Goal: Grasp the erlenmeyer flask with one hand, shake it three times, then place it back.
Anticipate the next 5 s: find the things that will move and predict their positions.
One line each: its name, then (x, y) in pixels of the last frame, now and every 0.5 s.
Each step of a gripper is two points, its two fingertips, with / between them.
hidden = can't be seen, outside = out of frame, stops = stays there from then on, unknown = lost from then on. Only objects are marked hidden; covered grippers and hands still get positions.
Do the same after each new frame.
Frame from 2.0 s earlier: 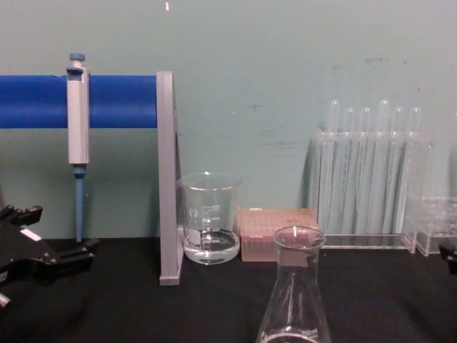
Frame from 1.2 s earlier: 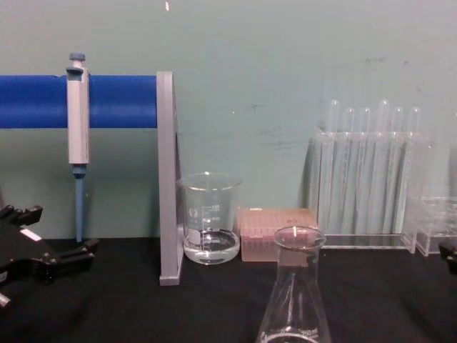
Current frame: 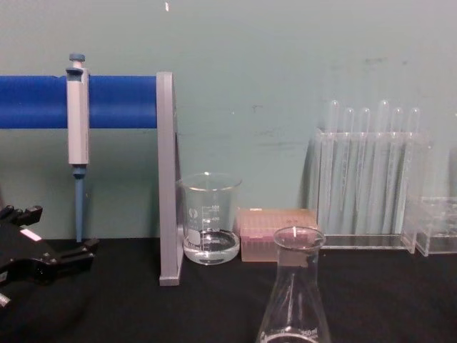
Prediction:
robot's right gripper: outside (412, 257)/(441, 226) (357, 280)/(379, 245) (320, 282)/(342, 248) (292, 276)/(314, 244) (283, 274)/(304, 242) (275, 274)/(297, 243) (273, 278)/(295, 247) (273, 279)/(295, 247) (273, 279)/(295, 247) (276, 272)/(290, 252)

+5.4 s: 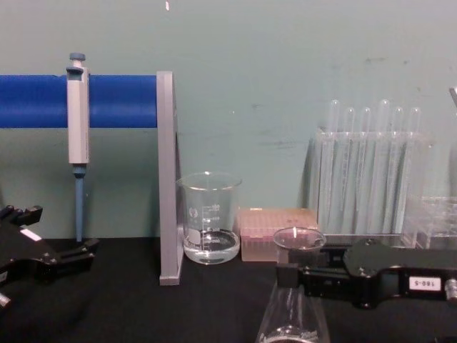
glass erlenmeyer flask: (293, 316) (293, 314) (308, 260) (363, 209) (426, 161) (410, 167) (321, 189) (351, 182) (381, 174) (411, 167) (384, 177)
robot's right gripper: (278, 269)/(289, 254) (278, 269)/(289, 254) (297, 205)/(311, 196) (355, 122)/(375, 116) (416, 105)/(443, 101) (398, 112)/(423, 107) (303, 129)/(323, 122) (248, 142)/(266, 132) (304, 123)/(327, 115) (403, 111)/(429, 106) (398, 119)/(424, 113)

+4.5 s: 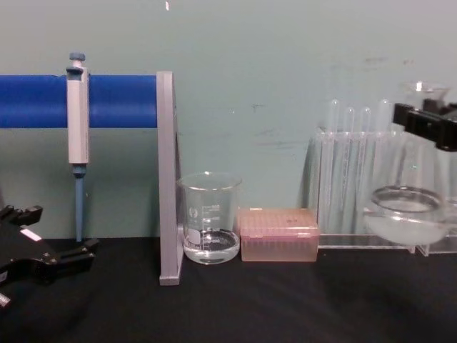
glass erlenmeyer flask: (411, 167) (384, 177) (307, 194) (262, 202) (316, 185) (380, 180) (417, 177) (344, 184) (312, 196) (316, 210) (320, 237)
robot's right gripper: (403, 111)/(429, 106) (398, 119)/(424, 113) (292, 134)/(313, 125) (243, 138)/(263, 128) (304, 125)/(326, 118) (421, 119)/(447, 114) (411, 120)/(436, 114) (322, 124)/(344, 117) (297, 133)/(317, 124) (300, 145)/(318, 137) (304, 176)/(321, 166)

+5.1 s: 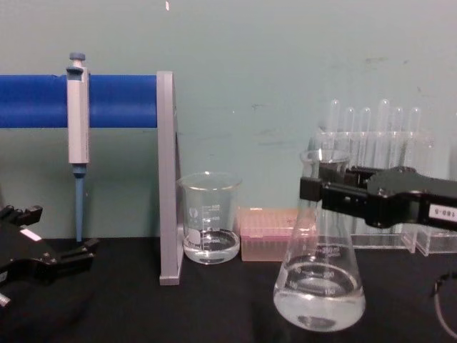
glass erlenmeyer flask: (321, 244) (314, 276) (308, 295) (305, 307) (305, 311) stops
robot's right gripper: (304, 184)/(320, 173) (295, 219)/(309, 205) (287, 242)/(300, 227) (286, 254)/(299, 238) (285, 260)/(298, 244) (286, 259)/(299, 244) (286, 259)/(299, 244) (281, 265)/(303, 241) (279, 269)/(308, 237) (280, 274)/(309, 243) (309, 286)/(336, 256)

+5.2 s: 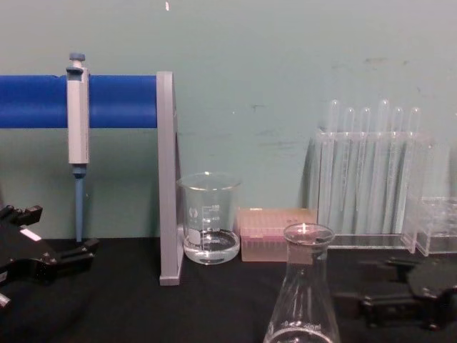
robot's right gripper: (337, 300)/(361, 268) (393, 259)/(423, 236) (392, 179)/(441, 163) (389, 228)/(439, 213) (389, 253)/(439, 237) stops

